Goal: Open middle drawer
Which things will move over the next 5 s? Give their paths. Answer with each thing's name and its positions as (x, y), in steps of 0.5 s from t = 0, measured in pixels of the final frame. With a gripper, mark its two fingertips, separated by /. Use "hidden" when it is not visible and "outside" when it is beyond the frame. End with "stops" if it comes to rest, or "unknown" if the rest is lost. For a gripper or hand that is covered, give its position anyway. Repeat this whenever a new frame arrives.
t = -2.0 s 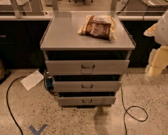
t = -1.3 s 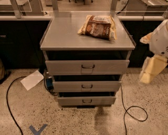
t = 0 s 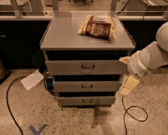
gripper: (119, 60)/(120, 96) (115, 65)/(115, 100) (108, 75)/(106, 107) (107, 78)/(103, 107) (106, 80)/(101, 108) (104, 82)/(99, 107) (102, 80)/(97, 104) (103, 81)/(97, 104) (103, 81)/(96, 104) (102, 81)/(95, 102) (101, 80)/(94, 100)

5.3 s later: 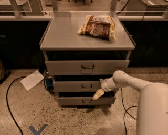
gray drawer with black handle: (86, 72) (86, 72) (86, 73) (86, 73) (86, 73) (86, 73) (86, 73) (86, 76) (87, 78) (87, 80) (87, 80)
gripper: (100, 79)/(94, 99) (100, 80)/(94, 100) (99, 83)/(94, 103) (97, 81)/(93, 101) (96, 79)/(91, 100) (98, 79)/(93, 100) (99, 80)/(94, 100) (100, 83)/(94, 102) (100, 85)/(94, 104) (99, 87)/(94, 107) (97, 89)/(93, 110)

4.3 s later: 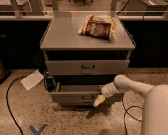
gray drawer with black handle: (87, 80) (87, 80) (87, 85) (87, 85) (87, 85) (87, 87) (87, 90) (87, 91) (87, 93) (87, 94) (87, 96)
gripper: (100, 86)/(94, 106) (98, 88)/(93, 109) (94, 96)/(92, 119) (94, 95)/(91, 118) (93, 96)/(91, 118) (93, 97)/(91, 120) (93, 100)/(92, 122) (91, 103)/(91, 125) (90, 106)/(91, 127) (89, 108)/(91, 130) (89, 110)/(92, 131)

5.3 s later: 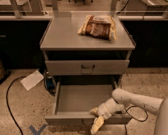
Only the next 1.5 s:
gray drawer with black handle: (87, 97) (88, 98) (88, 99) (88, 102)
gripper: (90, 112)/(93, 133) (93, 113)/(95, 134) (94, 114)/(95, 134) (95, 118)/(99, 134)

